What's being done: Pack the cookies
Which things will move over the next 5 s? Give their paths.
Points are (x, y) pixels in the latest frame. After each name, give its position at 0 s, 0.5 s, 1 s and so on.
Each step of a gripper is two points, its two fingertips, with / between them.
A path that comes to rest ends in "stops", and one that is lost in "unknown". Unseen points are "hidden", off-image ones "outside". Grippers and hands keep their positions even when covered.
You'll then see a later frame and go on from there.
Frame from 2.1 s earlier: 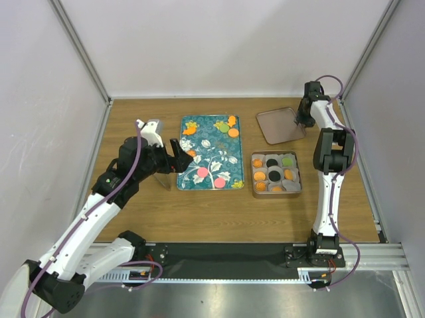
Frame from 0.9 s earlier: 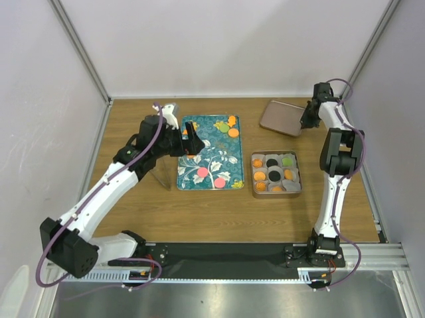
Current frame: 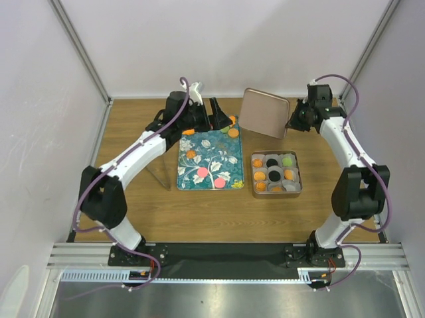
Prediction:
bronze square tin lid: (264, 113) (255, 126) (250, 132) (249, 131) (246, 136) (245, 137) (243, 143) (243, 145) (244, 144) (252, 141) (281, 142)
robot's left gripper: (215, 124)/(232, 122) (224, 127)/(239, 123) (230, 126)/(239, 123) (235, 130)/(236, 130) (233, 135)/(234, 135) (231, 135)/(233, 134) (228, 142)/(230, 141) (228, 144)/(230, 143) (228, 143)/(235, 136) (218, 123)/(231, 110) (210, 107)/(224, 96)
robot's right gripper: (288, 126)/(288, 126) (280, 139)/(280, 139) (274, 145)/(274, 145) (272, 143)/(272, 143) (264, 141)/(280, 142) (230, 170)/(249, 156) (234, 162)/(251, 148) (238, 157)/(251, 145) (242, 152)/(243, 150) (247, 147)/(249, 145) (280, 139)/(282, 139)

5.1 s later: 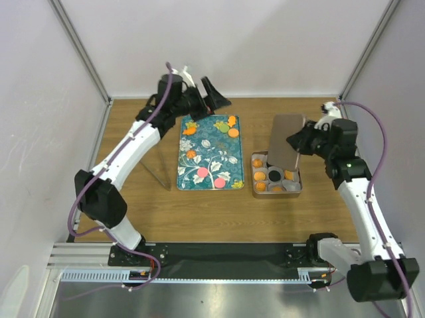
bronze square tin lid: (286, 142) (276, 154) (274, 161) (274, 163) (274, 165) (274, 167) stops
robot's left gripper: (214, 113)/(230, 103) (226, 148)/(243, 141) (240, 157)/(257, 153) (241, 166)/(258, 163) (244, 166)/(262, 163) (245, 168)/(263, 165) (245, 169)/(263, 167) stops
robot's right gripper: (286, 139)/(288, 139) (282, 151)/(282, 151) (282, 156)/(282, 157) (283, 158)/(283, 159) (284, 160)/(284, 161) (285, 163)/(287, 167) (288, 165)/(293, 171) (294, 163)/(300, 169) (291, 162)/(300, 169) (288, 159)/(299, 165) (286, 159)/(299, 167)

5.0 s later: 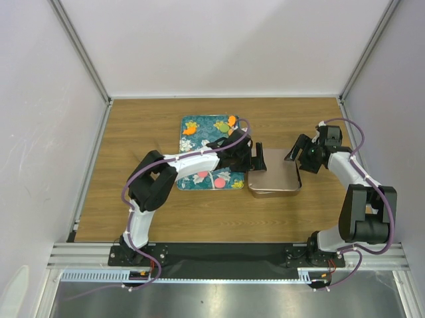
robot's left gripper: (246, 171)/(265, 169) (246, 172)/(265, 172) (251, 163)/(270, 163) (250, 163)/(270, 162) (240, 166)/(261, 167) (238, 172)/(258, 172) (239, 174)/(259, 174) (243, 176)/(262, 177) (245, 173)/(265, 173) (246, 171)/(266, 170) (246, 169)/(267, 170)
robot's right gripper: (286, 159)/(299, 167) (286, 158)/(301, 167) (285, 159)/(300, 167) (283, 161)/(298, 169) (283, 161)/(299, 168) (284, 162)/(299, 170) (284, 163)/(299, 171) (283, 164)/(297, 171) (281, 167)/(294, 174) stops

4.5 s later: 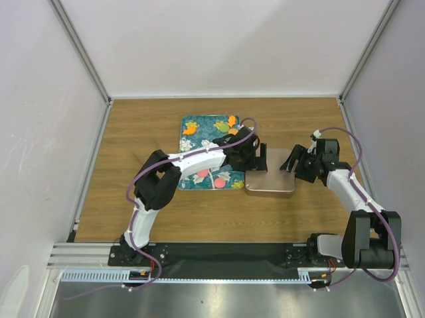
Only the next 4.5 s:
robot's left gripper: (246, 170)/(266, 170) (246, 169)/(267, 170) (246, 168)/(266, 168) (243, 165)/(264, 166) (243, 167)/(263, 166) (246, 170)/(265, 168) (244, 170)/(264, 168) (238, 158)/(258, 155) (236, 151)/(256, 147) (216, 149)/(238, 148)
robot's right gripper: (281, 168)/(294, 175) (281, 169)/(294, 175) (283, 170)/(294, 176) (284, 170)/(293, 176) (284, 169)/(292, 174) (284, 161)/(294, 169) (286, 159)/(295, 166) (291, 158)/(302, 166) (292, 150)/(303, 158) (295, 136)/(312, 144)

